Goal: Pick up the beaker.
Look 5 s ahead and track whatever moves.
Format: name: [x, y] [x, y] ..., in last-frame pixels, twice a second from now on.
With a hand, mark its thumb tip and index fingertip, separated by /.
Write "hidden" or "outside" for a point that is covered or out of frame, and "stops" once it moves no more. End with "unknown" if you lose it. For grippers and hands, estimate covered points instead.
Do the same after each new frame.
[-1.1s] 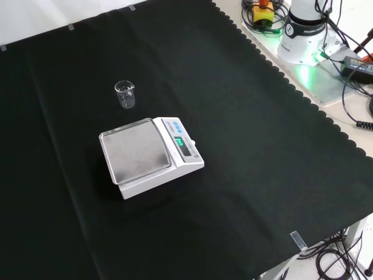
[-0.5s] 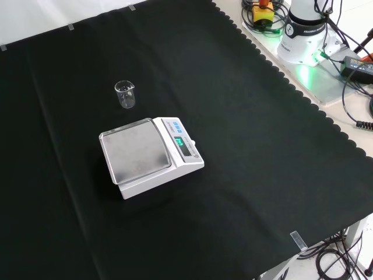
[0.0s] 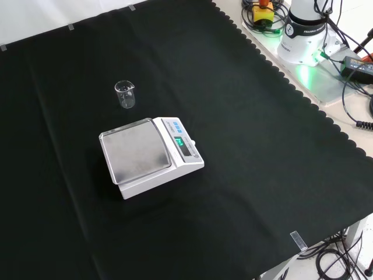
white five-fingered robot hand: outside outside outside [135, 38]/[95, 29] [127, 59]/[88, 53] [129, 75]/[93, 71] [133, 81]/[100, 78] [130, 87]/[98, 82] [128, 94]/[95, 89] [128, 98]/[100, 93] [128, 98]/[106, 93]

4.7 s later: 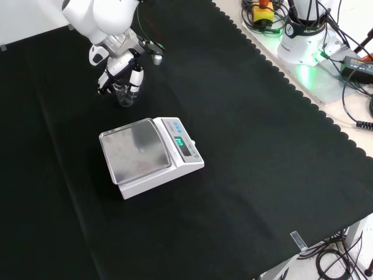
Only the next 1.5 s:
clear glass beaker: [124, 93] [123, 91] [123, 88] [122, 83]
white five-fingered robot hand: [129, 99]/[103, 93] [128, 97]/[108, 92] [127, 94]/[111, 90] [127, 91]/[111, 86]

